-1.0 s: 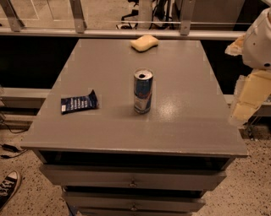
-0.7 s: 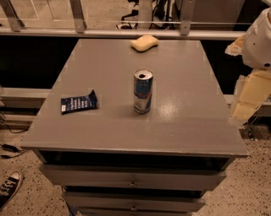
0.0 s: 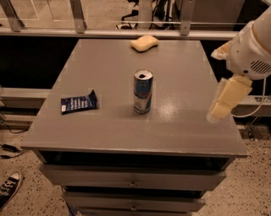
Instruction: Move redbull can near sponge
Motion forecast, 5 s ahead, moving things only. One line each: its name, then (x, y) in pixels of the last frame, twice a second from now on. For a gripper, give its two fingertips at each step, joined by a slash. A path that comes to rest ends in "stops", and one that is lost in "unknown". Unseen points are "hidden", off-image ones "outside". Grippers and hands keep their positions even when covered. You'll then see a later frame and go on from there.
Red Bull can: (143, 91) (143, 91) (143, 91) (143, 91) (143, 91) (148, 87) (152, 84) (160, 72) (162, 66) (162, 56) (162, 42)
robot gripper: (211, 119)/(213, 55) (182, 121)/(187, 64) (159, 119)/(166, 67) (143, 113)/(153, 65) (131, 108)/(144, 67) (134, 98)/(145, 69) (138, 88)/(147, 70) (145, 76)/(155, 58) (147, 70)/(157, 53) (148, 59)/(158, 44) (149, 44)/(159, 32)

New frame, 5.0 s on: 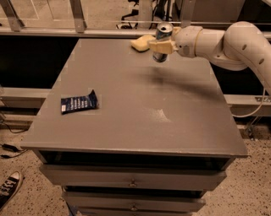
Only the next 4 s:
Red Bull can: (162, 42) (162, 38) stops
robot gripper: (149, 44)/(159, 32) (148, 40)/(158, 30) (149, 38)/(158, 28) (149, 38)/(158, 28) (148, 38)/(156, 28) (148, 38)/(157, 29) (150, 38)/(158, 29) (150, 40)/(160, 27) (149, 45)/(162, 24)

